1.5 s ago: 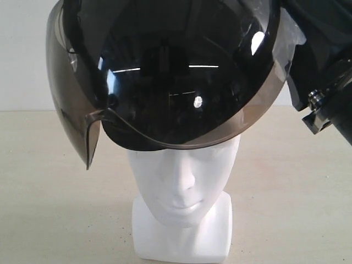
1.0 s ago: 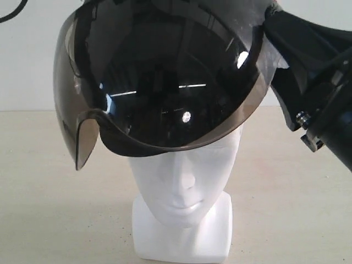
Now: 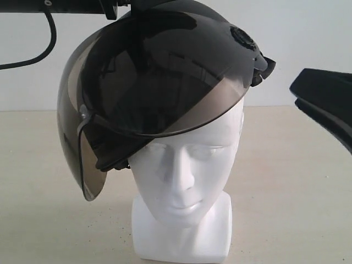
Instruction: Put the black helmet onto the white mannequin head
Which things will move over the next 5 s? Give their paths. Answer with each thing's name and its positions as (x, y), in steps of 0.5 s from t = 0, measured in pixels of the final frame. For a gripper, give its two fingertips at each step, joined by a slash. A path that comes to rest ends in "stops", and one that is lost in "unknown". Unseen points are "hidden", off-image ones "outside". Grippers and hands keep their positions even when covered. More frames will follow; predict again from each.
black helmet with tinted visor: (158, 87) (158, 87) (158, 87) (158, 87) (158, 87) (158, 87) (159, 90) (161, 96) (163, 101) stops
right gripper: (293, 87)/(296, 103) (282, 71)/(292, 85) (272, 55)/(287, 68) (262, 39)/(282, 50) (253, 47)/(271, 64) (256, 54)/(268, 75) (267, 52)/(275, 80) (291, 39)/(299, 85) (309, 28)/(313, 86) (284, 48)/(300, 83) (265, 67)/(288, 81)

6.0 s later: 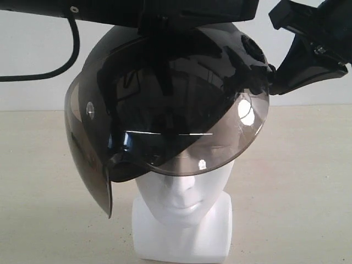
black helmet with tinted visor: (166, 103) (170, 103) (175, 102) stops
left gripper: (254, 16)/(257, 5) (263, 21)/(268, 6) (278, 27)/(285, 7) (290, 31)/(299, 9) (290, 31)/(299, 9) (293, 31)/(302, 9) (318, 50)/(323, 23) (351, 82)/(351, 47) outside outside outside
right gripper: (269, 85)/(274, 92) (272, 100)/(277, 111) (276, 116)/(285, 123) (277, 122)/(299, 119) (282, 89)/(312, 88) (285, 57)/(312, 61) outside outside outside outside outside

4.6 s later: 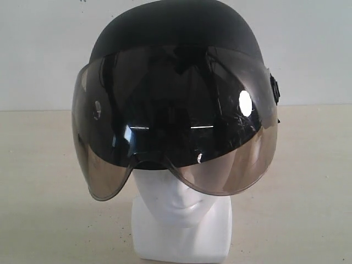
black helmet with tinted visor: (175, 101) (175, 101) (175, 101) (175, 101) (176, 105) (177, 108) (179, 109) (180, 109) (180, 110) (179, 111) (178, 113)
left gripper: outside outside outside (179, 0)/(179, 0) (181, 0)/(181, 0) (189, 1)/(189, 0) (195, 3)/(195, 0) stops
right gripper: outside outside outside (142, 22)/(151, 28) (149, 36)/(161, 50) (163, 50)/(175, 70) (166, 65)/(177, 81) (167, 87)/(181, 106) (169, 110)/(187, 135) (179, 130)/(191, 150) outside

